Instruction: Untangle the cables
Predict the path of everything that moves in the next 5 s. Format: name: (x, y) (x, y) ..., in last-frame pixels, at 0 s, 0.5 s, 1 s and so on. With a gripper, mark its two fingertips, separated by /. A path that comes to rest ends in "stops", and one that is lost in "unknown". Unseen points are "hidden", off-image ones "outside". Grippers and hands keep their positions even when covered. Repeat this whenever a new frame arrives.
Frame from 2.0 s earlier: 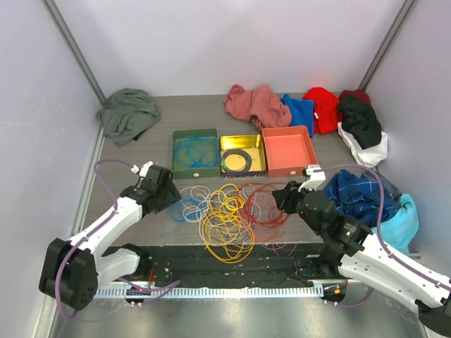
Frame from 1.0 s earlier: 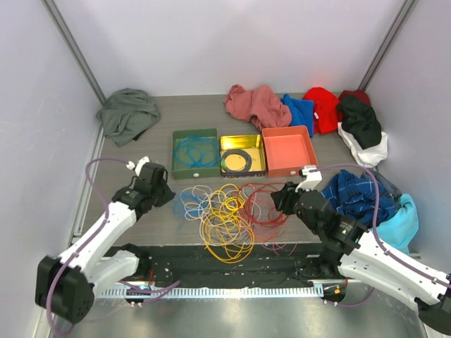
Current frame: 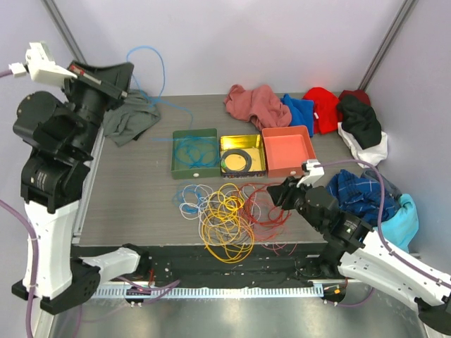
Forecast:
blue cable: (159, 95) (191, 95) (193, 112) (192, 139) (195, 151) stops
white cable: (200, 205) (200, 205) (200, 205) (200, 205) (200, 205) (200, 205) (200, 205) (200, 205) (199, 203) (195, 192) (190, 181)
yellow cable: (227, 223) (227, 223) (227, 223) (227, 223) (227, 223) (227, 223) (227, 223) (227, 223) (226, 221) (224, 217) (219, 214)
robot's left gripper: (133, 63)/(134, 63) (173, 68)/(173, 68) (179, 91)/(179, 91) (180, 122)/(181, 122) (175, 141)/(190, 134) (171, 156)/(188, 149) (178, 207)/(192, 200) (176, 207)/(187, 200) (181, 200)/(181, 199) (169, 157)/(169, 157) (170, 146)/(170, 146)
robot's right gripper: (268, 187)/(276, 186) (273, 188)/(280, 187) (273, 191)/(280, 190) (273, 194)/(280, 194) (272, 195)/(279, 194) (268, 194)/(275, 194) (264, 196)/(271, 196) (264, 196)/(270, 196) (264, 197)/(271, 196) (262, 197)/(268, 196) (224, 195)/(235, 187)

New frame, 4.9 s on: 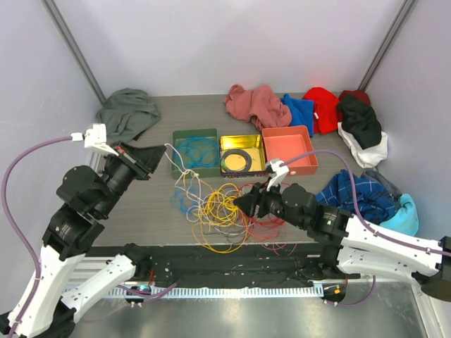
blue cable: (186, 199) (186, 199) (186, 199) (186, 199) (198, 199) (202, 205) stops
white cable: (189, 180) (192, 184) (194, 187) (195, 188) (218, 167) (222, 169) (222, 170) (223, 169) (238, 156) (235, 158) (227, 163)
white cable: (210, 210) (210, 210) (210, 210) (210, 210) (219, 207) (220, 207) stops
robot's left gripper: (165, 145)/(165, 145) (177, 152)/(177, 152) (179, 157)/(179, 157) (179, 162)/(181, 162) (167, 180)/(185, 178) (184, 179)/(198, 181) (199, 171)/(213, 175) (210, 175)/(211, 175) (192, 190)/(201, 188) (197, 180)/(206, 185) (221, 182)/(230, 192)
robot's right gripper: (235, 200)/(245, 195) (201, 182)/(213, 173) (187, 173)/(198, 165) (194, 163)/(194, 163) (228, 131)/(228, 131) (232, 136)/(232, 136) (230, 138)/(230, 138) (231, 138)/(231, 138) (256, 116)/(256, 116) (248, 124)/(248, 124) (235, 130)/(235, 130)

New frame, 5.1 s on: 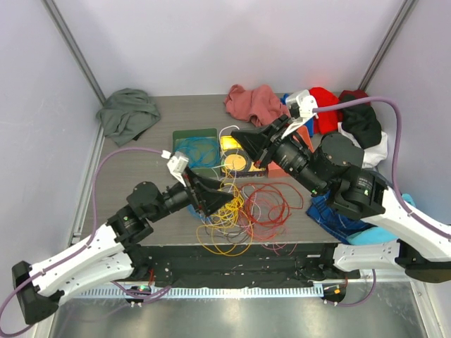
white cable: (226, 163) (227, 163) (254, 134) (289, 119) (291, 105) (275, 112) (259, 119) (255, 121) (271, 120) (273, 115) (343, 85)
white cable: (223, 207) (223, 207) (225, 211) (222, 213) (221, 212) (222, 210) (222, 210) (222, 210) (221, 209) (206, 194) (195, 213)
robot's left gripper: (223, 183)/(232, 194) (230, 182)/(231, 182) (219, 204)/(219, 204) (203, 221)/(203, 221) (193, 227)/(211, 223) (182, 203)/(201, 202) (205, 197)/(225, 204) (218, 190)/(237, 197) (228, 191)/(232, 193) (198, 180)/(198, 180) (172, 206)/(172, 206)
robot's right gripper: (234, 130)/(234, 130) (234, 132)/(234, 132) (271, 109)/(271, 109) (308, 83)/(308, 83) (339, 48)/(339, 48) (306, 68)/(306, 68) (275, 81)/(275, 81) (274, 84)/(274, 84) (291, 84)/(291, 84) (299, 82)/(299, 82) (352, 59)/(352, 59)

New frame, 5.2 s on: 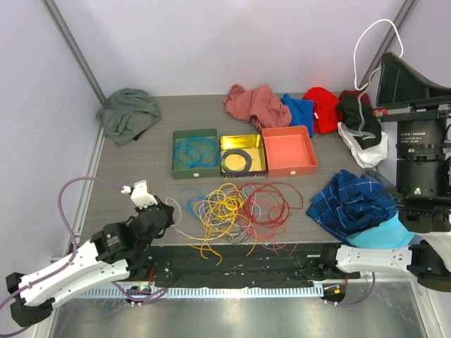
white cable: (371, 74) (330, 83) (289, 92) (291, 112) (288, 142) (290, 151) (292, 150) stops
white cable: (190, 220) (192, 217) (193, 213) (193, 213) (192, 211) (191, 194) (193, 163) (193, 130) (202, 96) (220, 100) (228, 106)
robot's left gripper: (172, 207)/(172, 207) (179, 202)/(179, 202) (180, 198)/(181, 198) (180, 198)/(181, 198) (180, 196)/(180, 196) (173, 184)/(174, 184) (179, 153)/(180, 153) (192, 79)/(193, 79) (196, 40)/(197, 41) (218, 55)/(219, 56) (232, 62)/(233, 62)
robot's right gripper: (381, 52)/(381, 52) (304, 63)/(305, 63) (307, 65)/(307, 65) (296, 94)/(296, 94) (295, 123)/(295, 123) (284, 130)/(300, 135) (274, 125)/(289, 127) (243, 158)/(257, 154) (220, 176)/(230, 167) (213, 174)/(226, 164) (242, 159)/(256, 151)

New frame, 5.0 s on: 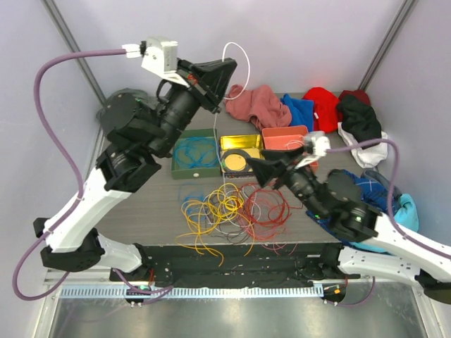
white cable: (228, 106) (255, 91) (275, 86) (280, 90) (287, 81) (291, 82) (291, 105) (290, 135) (295, 147) (289, 151) (290, 151)
robot's left gripper: (235, 61)/(235, 61) (270, 38)/(271, 38) (284, 30)/(285, 30) (299, 58)/(299, 58) (302, 23)/(303, 24) (302, 16)/(302, 16) (300, 51)/(301, 51) (293, 116)/(293, 116) (305, 136)/(305, 136) (277, 146)/(296, 148) (251, 118)/(277, 121)
robot's right gripper: (247, 157)/(261, 150) (302, 158)/(316, 158) (314, 161)/(327, 162) (319, 163)/(333, 164) (320, 163)/(333, 164) (319, 162)/(333, 164) (321, 164)/(334, 165) (321, 164)/(335, 166) (323, 165)/(337, 167) (322, 164)/(336, 166) (310, 164)/(324, 166)

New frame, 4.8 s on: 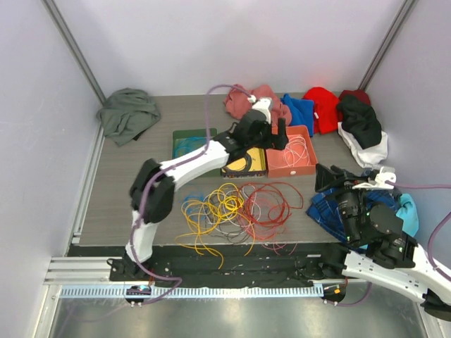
yellow cable: (214, 218) (214, 218) (214, 218) (214, 219) (214, 220) (213, 222) (206, 224) (200, 227) (198, 230) stops
robot's left gripper: (265, 136)/(288, 139) (225, 154)/(250, 155) (206, 199)/(226, 201) (226, 230)/(236, 235) (226, 222)/(237, 226) (226, 216)/(236, 219) (216, 213)/(217, 213) (191, 187)/(191, 187) (178, 204)/(178, 204) (186, 217)/(186, 217) (190, 224)/(190, 224)
robot's right gripper: (316, 164)/(331, 165) (290, 170)/(305, 170) (256, 193)/(269, 191) (257, 194)/(269, 193) (261, 193)/(273, 192) (262, 192)/(274, 191) (261, 193)/(273, 192) (252, 194)/(264, 193) (247, 198)/(259, 196) (224, 192)/(235, 189) (221, 199)/(230, 195)

